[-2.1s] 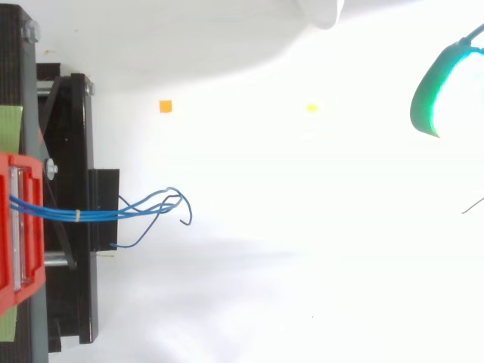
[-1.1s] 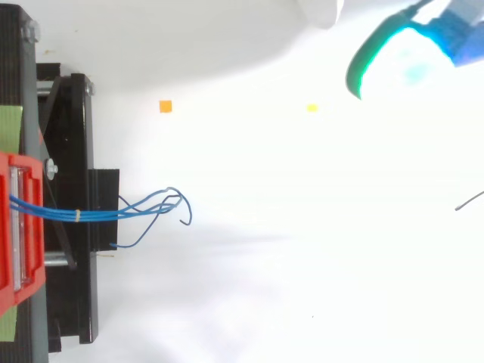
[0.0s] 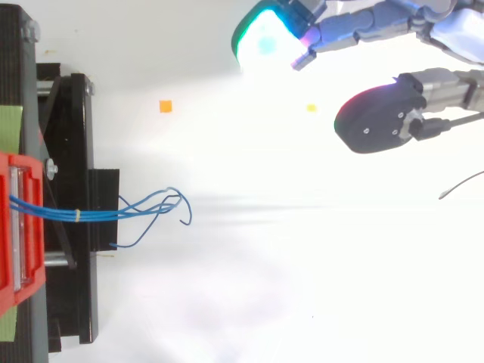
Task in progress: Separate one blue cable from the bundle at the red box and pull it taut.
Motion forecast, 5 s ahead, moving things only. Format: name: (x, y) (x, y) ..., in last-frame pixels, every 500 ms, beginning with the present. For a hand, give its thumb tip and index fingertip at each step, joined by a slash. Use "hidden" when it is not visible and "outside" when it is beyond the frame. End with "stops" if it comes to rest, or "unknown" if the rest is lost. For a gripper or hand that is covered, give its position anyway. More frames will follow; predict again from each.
robot hand with glowing fingertips: (327, 121)/(253, 75) (294, 131)/(229, 83) (260, 142)/(204, 92) (227, 147)/(181, 100) (195, 179)/(146, 138) (190, 210)/(133, 158) (183, 227)/(124, 173) (157, 231)/(107, 189) (153, 238)/(101, 202) (149, 245)/(96, 215) (148, 252)/(96, 223)

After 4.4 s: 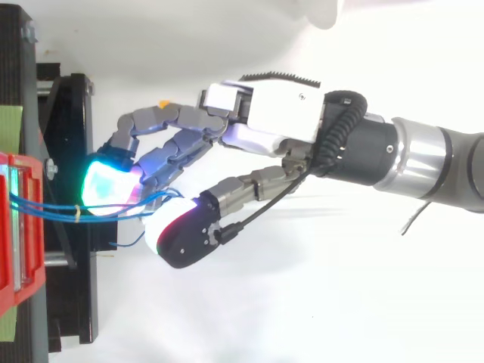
blue cable: (104, 205) (104, 205) (104, 206) (104, 206) (105, 207) (106, 210) (106, 213) (107, 220) (107, 223) stops
blue cable: (108, 216) (108, 216) (108, 216) (108, 216) (108, 216) (110, 218) (111, 221) (113, 227) (114, 230) (116, 229) (119, 231)
blue cable: (105, 220) (105, 220) (105, 220) (105, 220) (105, 221) (106, 224) (106, 227) (105, 236) (105, 241) stops
robot hand with glowing fingertips: (150, 244)/(97, 213) (147, 250)/(95, 222) (148, 259)/(98, 230) (140, 262)/(91, 235) (132, 266)/(85, 240) (129, 274)/(82, 247) (126, 271)/(83, 249) (121, 265)/(84, 258) (118, 262)/(85, 262) (125, 269)/(90, 262) (126, 270)/(96, 266)

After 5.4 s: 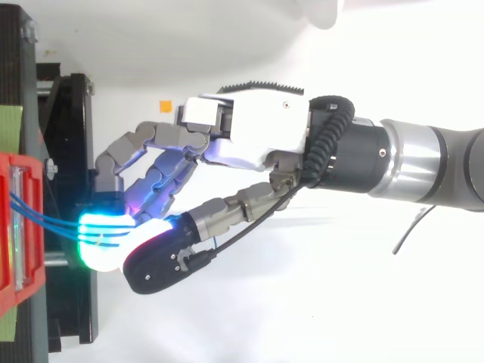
blue cable: (111, 225) (112, 223) (114, 221) (115, 219) (114, 217) (114, 214) (114, 214) (113, 213) (113, 212) (115, 208) (117, 206)
blue cable: (120, 234) (123, 232) (124, 232) (125, 232) (125, 231) (127, 232) (127, 232) (128, 233) (119, 240) (122, 250) (121, 258)
blue cable: (106, 244) (106, 242) (106, 243) (106, 244) (106, 245) (105, 248) (102, 255) (100, 262) stops
robot hand with glowing fingertips: (121, 265)/(101, 270) (124, 270)/(105, 268) (134, 282)/(112, 267) (136, 281)/(115, 267) (130, 270)/(116, 267) (128, 266)/(118, 267) (123, 246)/(116, 268) (118, 226)/(113, 269) (126, 260)/(116, 267) (134, 278)/(119, 265) (142, 287)/(121, 263)

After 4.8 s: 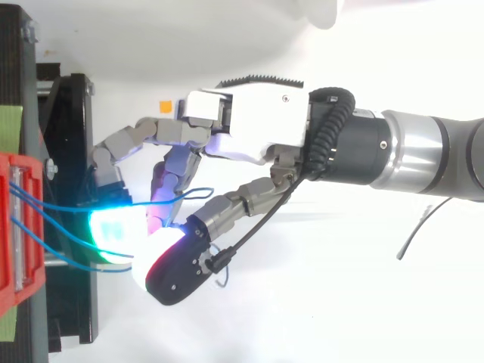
blue cable: (117, 205) (116, 209) (115, 210) (115, 210) (115, 210) (118, 211) (119, 195) (120, 179) (122, 171) (124, 168) (126, 167)
blue cable: (124, 254) (116, 265) (116, 267) (116, 267) (116, 267) (119, 267) (111, 265) (103, 264) (100, 261) (101, 259) (102, 254)
robot hand with glowing fingertips: (137, 281)/(120, 262) (150, 296)/(123, 265) (138, 282)/(116, 267) (141, 290)/(115, 267) (150, 296)/(116, 267) (144, 291)/(110, 268) (145, 262)/(115, 245) (147, 232)/(120, 221) (143, 209)/(122, 207) (135, 190)/(122, 199) (129, 179)/(123, 195)

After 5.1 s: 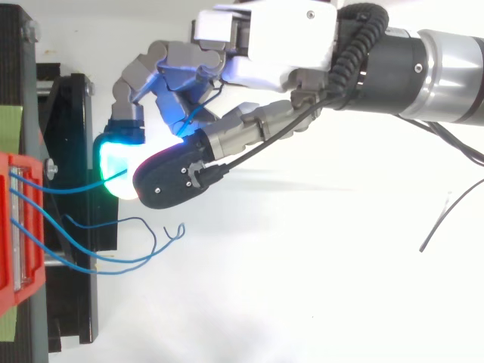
blue cable: (126, 169) (128, 166) (128, 169) (128, 171) (129, 170) (129, 175) (129, 178) (129, 178) (129, 178) (130, 172) (130, 160)
robot hand with glowing fingertips: (130, 183)/(123, 197) (128, 163)/(125, 198) (130, 182)/(126, 196) (136, 186)/(127, 199) (127, 157)/(127, 200) (132, 182)/(126, 203) (137, 203)/(124, 205) (140, 206)/(124, 206) (139, 198)/(126, 206) (129, 160)/(131, 204) (134, 147)/(136, 190)

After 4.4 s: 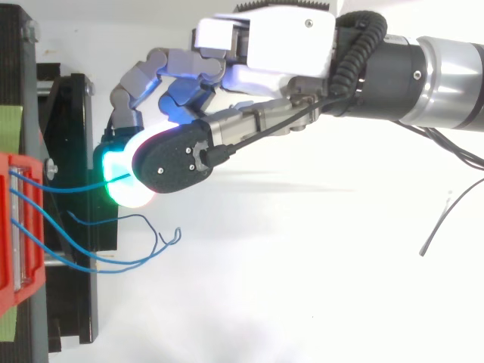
blue cable: (129, 174) (130, 162) (131, 151) (132, 143) (132, 148) stops
robot hand with glowing fingertips: (129, 163)/(130, 206) (133, 150)/(135, 193) (137, 137)/(140, 179) (139, 128)/(141, 168) (145, 131)/(139, 155) (146, 141)/(134, 154) (144, 156)/(129, 160) (141, 170)/(124, 167) (139, 169)/(123, 167) stops

